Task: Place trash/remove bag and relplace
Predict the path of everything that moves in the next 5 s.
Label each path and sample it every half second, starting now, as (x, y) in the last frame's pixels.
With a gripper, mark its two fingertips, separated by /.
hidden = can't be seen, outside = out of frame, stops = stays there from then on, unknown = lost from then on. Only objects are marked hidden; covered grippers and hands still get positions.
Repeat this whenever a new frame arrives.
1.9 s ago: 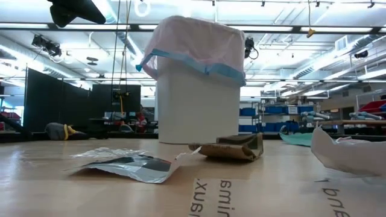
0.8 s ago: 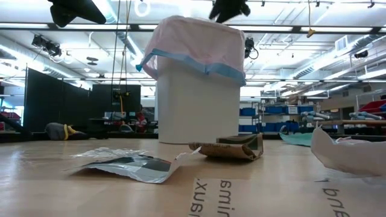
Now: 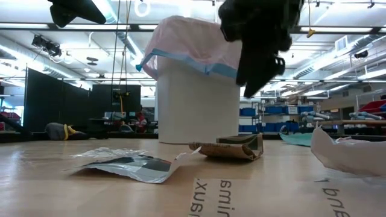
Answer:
brown cardboard piece: (229, 148) (229, 148) (224, 104) hidden hidden hidden hidden hidden hidden hidden hidden
clear plastic bag: (357, 171) (357, 171) (357, 171) (357, 171) (357, 171) (357, 171) (357, 171) (357, 171) (357, 172) (349, 172) (349, 172)
robot's right gripper: (235, 65)/(243, 82) (224, 123)/(234, 134) (237, 126)/(237, 126) outside outside (200, 13)/(207, 19) outside/(256, 6) (362, 72)/(332, 93) outside/(365, 140) (307, 102)/(307, 102) (284, 33)/(280, 41)

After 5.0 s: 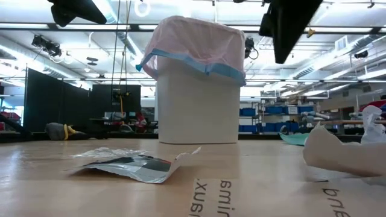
white and black wrapper: (345, 154) (338, 155) (330, 156) (272, 138) (176, 72) (168, 11) (189, 5) hidden hidden hidden hidden
crumpled white paper: (373, 128) (356, 131) (339, 133) (271, 136) (184, 140) (183, 145) stops
clear plastic bag: (349, 172) (347, 171) (345, 171) (346, 165) (349, 157) (349, 157) (349, 157) (349, 157) (348, 157) (345, 156) (338, 152)
silver foil pouch: (136, 166) (136, 166) (136, 166) (121, 165) (98, 163) stops
robot's right gripper: (284, 33)/(280, 41) (339, 89)/(312, 114) (355, 124)/(347, 132) (245, 108)/(245, 108) (184, 44)/(184, 44) outside outside outside (300, 45)/(291, 63) (342, 150)/(340, 155) (312, 122)/(312, 122)

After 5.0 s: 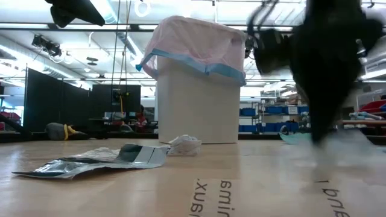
crumpled white paper: (184, 145) (184, 145) (184, 145) (184, 145) (184, 145) (184, 141) (182, 121) hidden (195, 13) hidden hidden
robot's right gripper: (312, 122)/(312, 122) outside (199, 2)/(200, 4) outside (180, 44)/(184, 60) (177, 135)/(183, 142) (178, 125)/(178, 125) outside (198, 4)/(199, 5) (187, 3)/(194, 14) (146, 9)/(153, 27)

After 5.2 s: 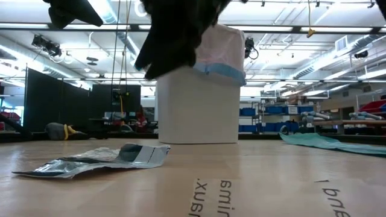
robot's left gripper: (102, 25)/(102, 25) (101, 25)/(101, 25) (99, 37)/(99, 37) (100, 35)/(100, 35) (102, 33)/(102, 33) (102, 33)/(102, 33) (102, 33)/(102, 33) (99, 33)/(99, 33) (99, 34)/(99, 34) (102, 33)/(102, 32) (103, 32)/(103, 31)
robot's right gripper: (131, 48)/(141, 63) (121, 119)/(132, 126) (151, 168)/(151, 168) (157, 46)/(157, 46) outside (193, 13)/(199, 18) outside outside/(200, 9) outside/(258, 62) outside (291, 134)/(291, 134)

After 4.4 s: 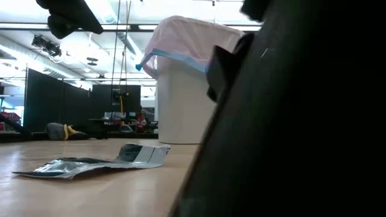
robot's left gripper: (102, 33)/(102, 32) (103, 32)/(103, 32) (108, 25)/(108, 24) outside outside outside outside outside (148, 1)/(148, 0) (144, 9)/(145, 8) (144, 8)/(144, 8)
robot's right gripper: outside (301, 177)/(301, 177) (227, 7)/(227, 7) outside (207, 24)/(207, 24) outside (190, 9)/(193, 31) (153, 77)/(167, 100) (139, 118)/(157, 134) (129, 177)/(131, 177) outside

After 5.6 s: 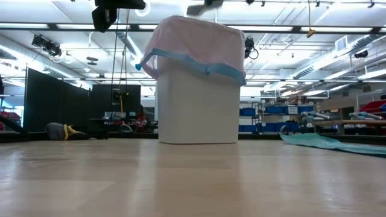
robot's left gripper: (145, 8)/(145, 7) (146, 14)/(146, 13) (131, 41)/(134, 37) (132, 53)/(140, 44) (137, 72)/(144, 62) (139, 74)/(146, 64) (150, 66)/(151, 64) (153, 54)/(153, 54) (151, 24)/(151, 24) (138, 61)/(140, 52) (144, 65)/(147, 51)
robot's right gripper: outside (204, 18)/(208, 21) outside outside outside outside outside outside outside outside outside

